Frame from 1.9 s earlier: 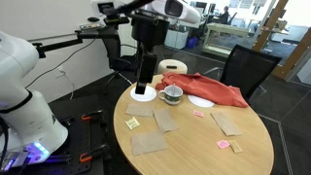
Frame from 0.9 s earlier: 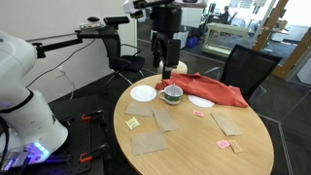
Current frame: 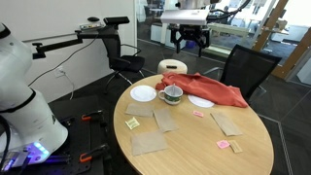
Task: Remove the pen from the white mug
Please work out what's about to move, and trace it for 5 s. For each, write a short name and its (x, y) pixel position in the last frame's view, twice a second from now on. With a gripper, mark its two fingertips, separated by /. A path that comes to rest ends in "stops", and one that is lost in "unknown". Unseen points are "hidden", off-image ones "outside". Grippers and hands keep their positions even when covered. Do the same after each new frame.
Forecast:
gripper: (200, 56)/(180, 53) (193, 54)/(174, 52) (193, 55)/(174, 52) (190, 60)/(172, 58) (182, 67)/(165, 66) (179, 73)/(164, 72) (178, 77)/(163, 76) (178, 81)/(164, 80) (177, 84)/(166, 83) (177, 86)/(168, 86) (177, 90)/(169, 89)

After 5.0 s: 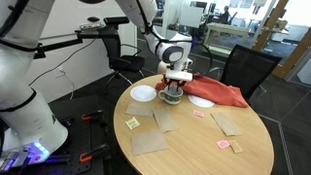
pen with green cap: (173, 92) (173, 92) (173, 92) (175, 92) (179, 89) (183, 81) (188, 83) (192, 94) (198, 103) (200, 110) (199, 116)
gripper: (177, 90)/(169, 89) (177, 91)/(170, 90) (177, 90)/(172, 90) (177, 91)/(175, 90) (182, 86)/(180, 86) (185, 74)/(183, 74) (191, 76)/(188, 76) (195, 88)/(193, 88) (202, 98)/(199, 97) (205, 106)/(203, 105) (204, 112)/(202, 111)

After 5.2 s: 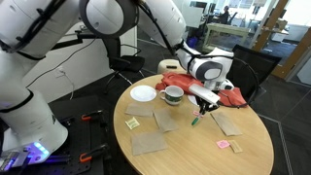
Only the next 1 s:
gripper: (203, 114)/(202, 113) (205, 118)/(199, 113) (212, 117)/(199, 108)

